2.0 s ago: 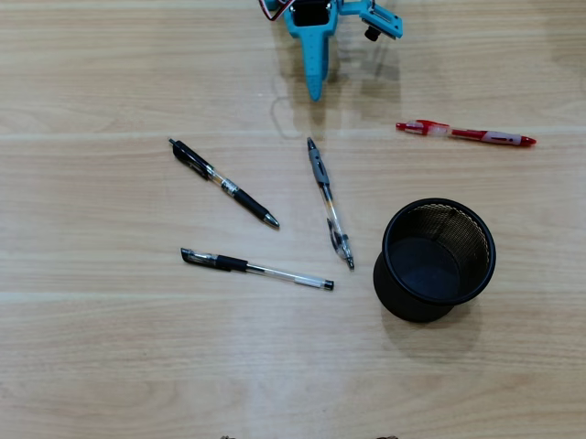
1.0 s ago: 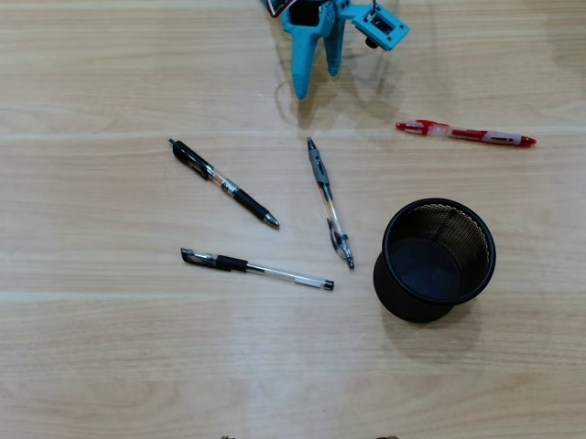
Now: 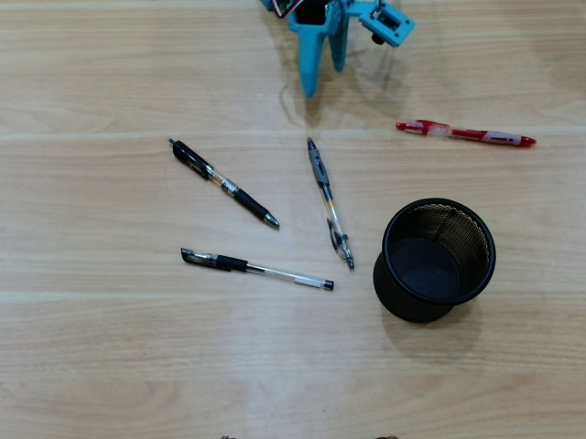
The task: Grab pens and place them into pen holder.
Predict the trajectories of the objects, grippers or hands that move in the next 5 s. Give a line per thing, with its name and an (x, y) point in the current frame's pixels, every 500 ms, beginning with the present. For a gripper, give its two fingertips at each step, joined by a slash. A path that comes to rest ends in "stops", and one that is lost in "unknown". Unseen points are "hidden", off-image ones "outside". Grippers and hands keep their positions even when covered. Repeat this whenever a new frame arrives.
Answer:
red pen: (465, 134) (465, 134) (466, 132) (478, 132) (533, 141) (554, 149) (552, 144) (543, 133) (532, 114) (566, 56) (564, 72)
gripper: (344, 74)/(306, 72) (450, 76)/(407, 82) (472, 104)/(431, 109) (447, 111)/(444, 110) (495, 105)/(494, 105) (475, 96)/(469, 96) outside (577, 121)/(560, 130) (565, 115)/(560, 117) outside outside

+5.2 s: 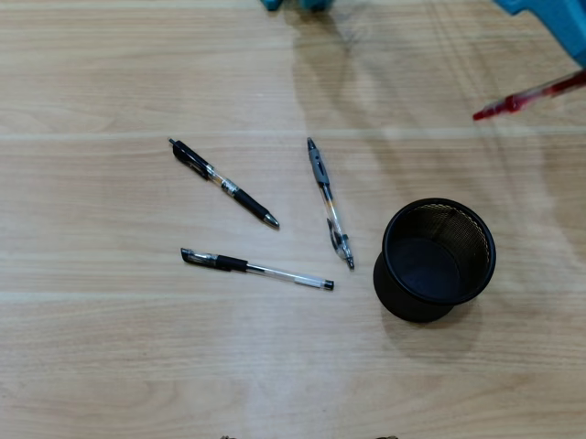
red pen: (559, 87) (512, 185) (470, 264) (450, 269) (438, 273) (438, 273) (438, 273) (438, 273) (438, 273) (443, 269) (451, 264)
clear pen with grey grip: (331, 203) (331, 203) (331, 203) (331, 203) (331, 203) (330, 204) (303, 202) (391, 195) (478, 207) (445, 248) (439, 271)
gripper: outside (485, 244)/(480, 247) (479, 272)/(467, 277) (429, 211)/(409, 221) (331, 169)/(311, 153) (331, 189)/(314, 171) (311, 189)/(308, 185) (314, 206)/(310, 205) (456, 236)/(451, 239) (454, 235)/(446, 239) (358, 200)/(344, 201)

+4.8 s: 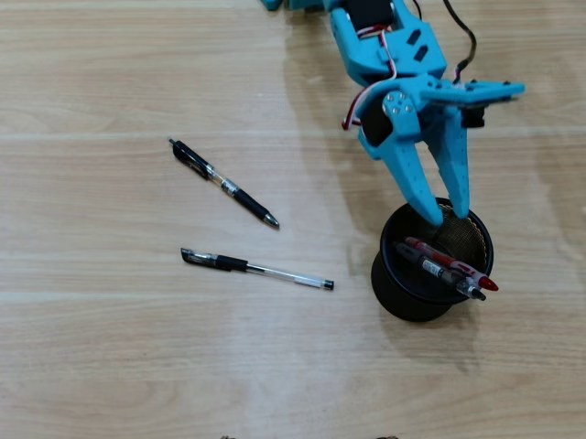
clear pen with grey grip: (439, 271) (439, 271) (439, 271) (439, 271) (439, 271) (439, 271) (430, 273) (424, 275) stops
black retractable pen: (224, 183) (224, 183) (222, 186) (301, 180) (391, 181) (449, 224) (467, 241) stops
clear capped pen with black grip: (257, 269) (257, 269) (257, 269) (257, 269) (257, 269) (257, 269) (257, 269) (257, 269) (257, 269) (257, 270) (252, 257)
gripper: (457, 216)/(446, 223) (252, 171)/(236, 166) (254, 209)/(238, 205) (234, 198)/(229, 196) (477, 189)/(470, 191) (510, 250)/(504, 250) (500, 241)/(485, 245) (282, 218)/(269, 216) (277, 266)/(264, 266) (273, 274)/(261, 274) (257, 266)/(252, 265)

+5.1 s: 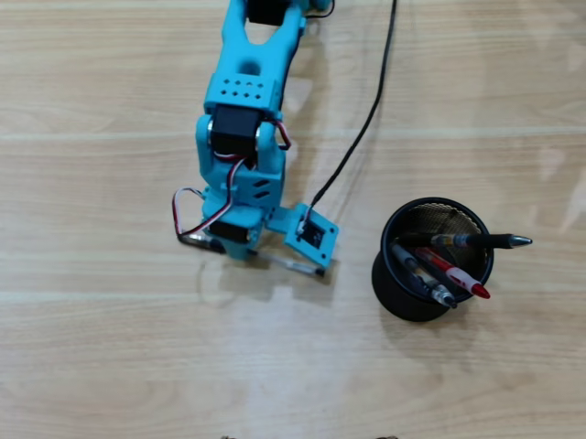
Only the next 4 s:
clear pen with grey grip: (424, 275) (424, 275) (425, 275) (428, 275) (430, 274) (438, 272) stops
clear capped pen with black grip: (251, 254) (431, 161) (489, 159) (465, 217) (441, 274) (433, 286) stops
gripper: (257, 261)/(252, 260) (327, 126)/(322, 129) (510, 242)/(504, 243) (463, 277)/(458, 276) (455, 268)/(447, 268) (462, 212)/(452, 216) (311, 56)/(301, 55) (319, 65)/(311, 64) (338, 85)/(330, 85)

